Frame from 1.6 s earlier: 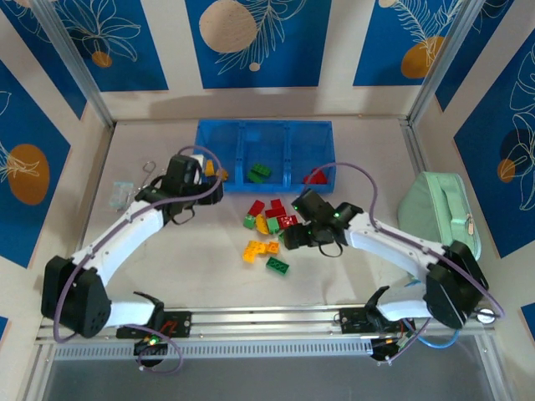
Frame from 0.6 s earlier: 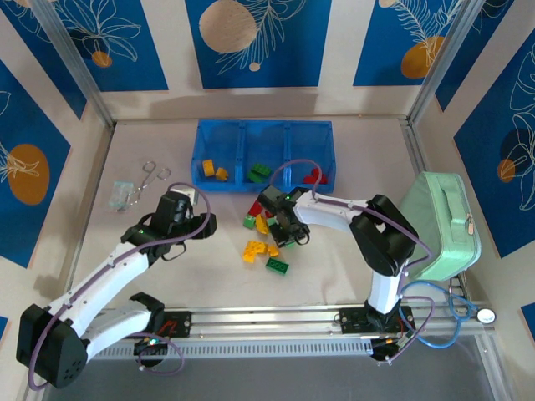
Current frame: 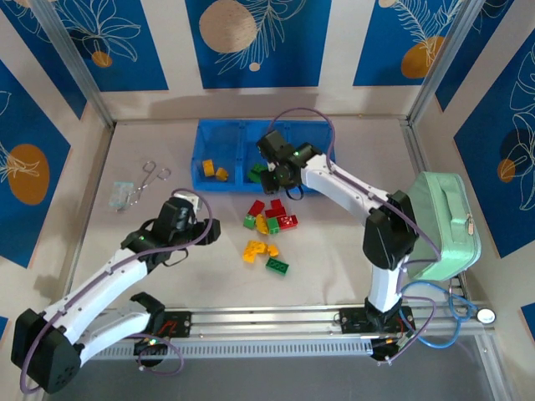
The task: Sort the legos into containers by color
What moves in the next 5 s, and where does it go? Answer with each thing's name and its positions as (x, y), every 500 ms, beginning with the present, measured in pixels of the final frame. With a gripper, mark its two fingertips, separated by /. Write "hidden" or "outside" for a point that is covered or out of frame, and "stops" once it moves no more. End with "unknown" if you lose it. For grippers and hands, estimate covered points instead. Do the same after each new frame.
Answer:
small yellow lego brick: (249, 256) (249, 256) (249, 256) (249, 256) hidden hidden hidden hidden (213, 165) (230, 159) (228, 157)
robot's left gripper: (197, 225)/(216, 226) (194, 229)/(213, 229) (202, 233)/(223, 235) (219, 237)/(242, 243) (240, 249)/(259, 259) (242, 252)/(257, 259) (240, 242)/(248, 245) (205, 181)/(214, 180) (204, 159)/(214, 158) (196, 157)/(214, 155) (187, 190)/(205, 187)
robot's right gripper: (270, 187)/(280, 184) (264, 167)/(276, 164) (257, 177)/(275, 171) (282, 192)/(302, 188) (302, 210)/(322, 209) (309, 214)/(328, 215) (312, 218)/(331, 219) (306, 229)/(325, 229) (297, 244)/(317, 241) (289, 255)/(312, 247) (274, 269)/(293, 256)

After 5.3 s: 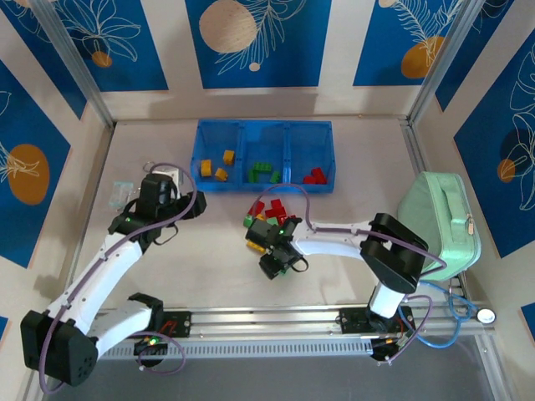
long dark green lego brick: (278, 266) hidden hidden (265, 172) (263, 176) stops
small green lego brick: (249, 221) (249, 221) (249, 221) (249, 221) (249, 221) (249, 221) hidden hidden hidden hidden (259, 170)
robot's left gripper: (184, 202)/(202, 199) (186, 217)/(203, 214) (199, 238)/(216, 238) (202, 238)/(220, 239) (203, 239)/(220, 240) (219, 229)/(236, 232) (233, 225)/(249, 229) (243, 220)/(256, 224) (247, 218)/(254, 221) (258, 177)/(266, 179) (253, 159)/(269, 163)
robot's right gripper: (274, 269)/(288, 257) (268, 259)/(274, 253) (264, 192)/(272, 188) (262, 165)/(269, 162) (256, 166)/(271, 160) (260, 166)/(279, 160) (294, 213)/(312, 210) (306, 217)/(324, 217) (309, 220)/(328, 221) (310, 226)/(328, 227) (313, 227)/(331, 229)

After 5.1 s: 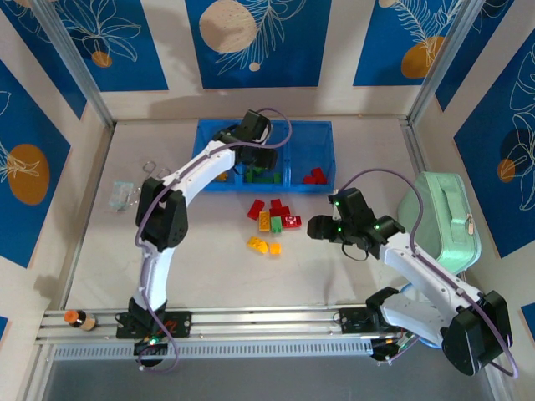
green lego brick: (276, 224) (276, 224) hidden hidden hidden (275, 222) (274, 226) (274, 230) (275, 230) (274, 212) (269, 168)
robot's left gripper: (252, 156)/(270, 161) (238, 190)/(257, 193) (221, 227)/(240, 229) (216, 233)/(235, 234) (215, 234)/(233, 235) (214, 234)/(233, 235) stops
robot's right gripper: (313, 228)/(331, 230) (298, 231)/(315, 229) (273, 229)/(290, 227) (270, 226)/(284, 224) (274, 224)/(282, 223) (275, 219)/(283, 218) (271, 227)/(278, 225) (269, 228)/(282, 225) (272, 229)/(283, 227) (273, 209)/(281, 208) (267, 165)/(274, 164)

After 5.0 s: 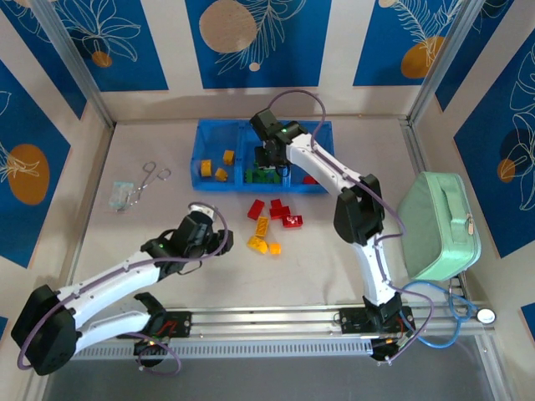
long yellow lego brick: (257, 245) (257, 245) (257, 245) hidden hidden hidden hidden hidden (220, 169) (226, 163) (226, 163)
robot's left gripper: (211, 234)/(229, 236) (217, 239)/(236, 242) (224, 236)/(245, 241) (245, 241)/(264, 250) (250, 242)/(267, 251) (251, 241)/(266, 250) (240, 220)/(256, 227) (210, 170)/(227, 171) (207, 162)/(227, 162) (202, 181)/(224, 181) (199, 215)/(221, 216)
robot's right gripper: (267, 165)/(274, 164) (261, 168)/(279, 165) (270, 205)/(287, 199) (290, 216)/(308, 214) (302, 219)/(320, 218) (306, 220)/(324, 220) (309, 223)/(326, 224) (308, 230)/(326, 231) (305, 236)/(324, 237) (294, 246)/(314, 243) (273, 246)/(291, 242)

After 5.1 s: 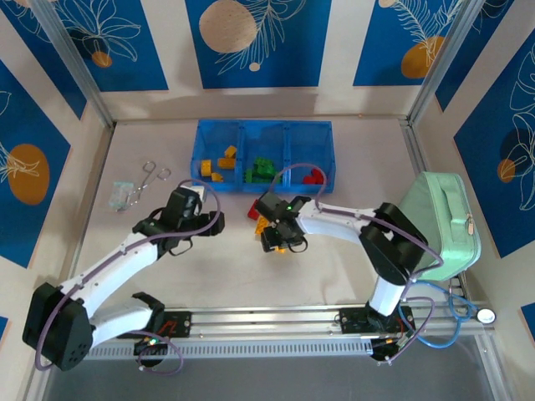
small yellow lego brick: (280, 247) (281, 251) hidden hidden hidden hidden (211, 178) (211, 178) (211, 178) (211, 178) hidden
curved yellow lego brick: (262, 226) (262, 226) (262, 226) (262, 226) (262, 226) (262, 226) (262, 226) (262, 226) hidden (254, 208) hidden
robot's left gripper: (198, 218)/(220, 219) (191, 218)/(214, 217) (182, 216)/(205, 216) (181, 221)/(204, 221) (185, 229)/(207, 229) (213, 238)/(234, 242) (243, 232)/(262, 239) (253, 228)/(270, 233) (259, 230)/(266, 233) (250, 212)/(258, 215) (214, 183)/(222, 183)
robot's right gripper: (271, 246)/(288, 241) (277, 247)/(284, 245) (254, 209)/(260, 207) (226, 166)/(232, 165) (218, 157)/(233, 154) (255, 168)/(273, 165) (306, 222)/(323, 223) (315, 230)/(331, 233) stops

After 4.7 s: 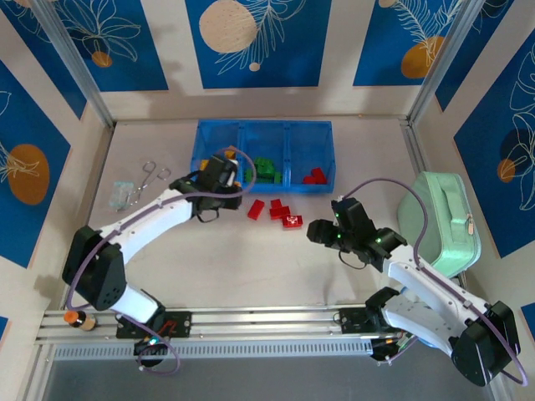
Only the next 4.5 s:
curved yellow lego brick: (234, 190) hidden (230, 173) hidden hidden hidden hidden (232, 173) stops
long red lego brick: (256, 209) (256, 209) (256, 209) (256, 209) (256, 209) (256, 209) (276, 196) (296, 183) (307, 174) (304, 168)
robot's left gripper: (229, 196)/(237, 197) (213, 178)/(221, 178) (211, 162)/(229, 161) (202, 184)/(221, 183) (196, 233)/(215, 231) (195, 235)/(214, 233) (196, 237)/(215, 235) (198, 237)/(216, 235) (205, 241)/(223, 241) (224, 236)/(243, 239)
robot's right gripper: (313, 230)/(328, 233) (314, 231)/(329, 235) (314, 234)/(329, 237) (296, 227)/(315, 229) (252, 204)/(272, 206) (251, 205)/(268, 207) (254, 210)/(263, 210) (273, 189)/(281, 190) (312, 171)/(319, 173) (307, 166)/(323, 169)

